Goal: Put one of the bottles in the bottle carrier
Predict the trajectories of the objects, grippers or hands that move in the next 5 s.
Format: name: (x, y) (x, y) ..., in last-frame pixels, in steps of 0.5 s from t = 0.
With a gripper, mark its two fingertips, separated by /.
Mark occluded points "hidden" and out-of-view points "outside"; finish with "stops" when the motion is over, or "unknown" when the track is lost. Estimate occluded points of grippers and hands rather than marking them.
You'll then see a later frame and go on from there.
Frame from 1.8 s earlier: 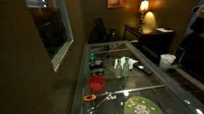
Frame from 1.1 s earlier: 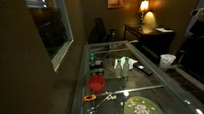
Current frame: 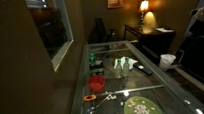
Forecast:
gripper: (184, 50)/(178, 55) (172, 59)/(168, 65) (153, 62)/(154, 71) (138, 56)/(139, 64) (129, 55)/(129, 63) (125, 56)/(125, 63) (125, 56)/(125, 63) (123, 54)/(122, 62) (121, 55)/(120, 62) (121, 58)/(120, 63) (121, 58)/(120, 63)

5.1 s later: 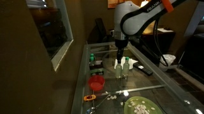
clear bottle with green cap: (119, 69) (118, 69) (118, 70) (116, 67) (108, 61) (102, 55) (99, 55) (100, 58) (101, 61) (102, 64) (103, 65)
gripper: (121, 58)/(120, 63) (122, 58)/(120, 62) (121, 61)/(120, 63) (120, 61)/(119, 63) (111, 53)/(110, 55) (104, 44)/(102, 46) (102, 45)/(100, 47) (103, 49)/(101, 51) (103, 53)/(101, 54) (104, 56)/(102, 57) (105, 58)/(103, 59)

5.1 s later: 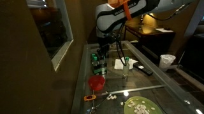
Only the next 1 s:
gripper: (105, 58)/(103, 59) (105, 52)/(100, 56) (108, 39)/(102, 43)

